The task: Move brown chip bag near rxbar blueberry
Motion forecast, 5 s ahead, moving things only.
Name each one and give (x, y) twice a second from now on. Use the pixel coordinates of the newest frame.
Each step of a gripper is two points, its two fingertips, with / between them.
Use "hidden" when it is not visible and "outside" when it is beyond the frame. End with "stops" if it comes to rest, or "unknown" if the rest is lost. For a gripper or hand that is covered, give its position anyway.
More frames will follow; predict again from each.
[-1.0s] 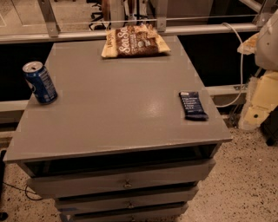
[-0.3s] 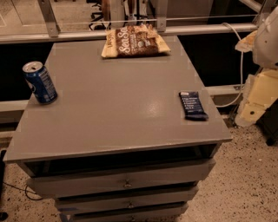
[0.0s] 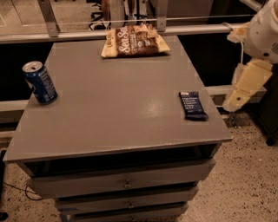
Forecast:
robot gripper: (227, 108)/(228, 37) (204, 79)/(215, 18) (190, 64)/(207, 8) (182, 64)/(204, 14) (173, 64)/(201, 20) (161, 55)/(191, 19) (151, 47)/(179, 17) (144, 48)/(170, 20) (139, 51)/(162, 25) (137, 49)/(153, 30) (139, 44)/(145, 35)

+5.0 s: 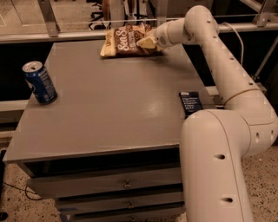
brown chip bag: (133, 41) (133, 40) (135, 40) (138, 41) (146, 49) (154, 58) (162, 65) (169, 70) (171, 71) stops
robot gripper: (139, 44)/(145, 35) (140, 41)/(143, 36) (142, 35)/(145, 30) (146, 30)/(147, 26) (154, 36)/(156, 32) (164, 46)/(166, 41) (174, 57)/(176, 51) (181, 64)/(183, 59) (185, 67)/(186, 62) (185, 74)/(185, 60) (190, 82)/(192, 51)

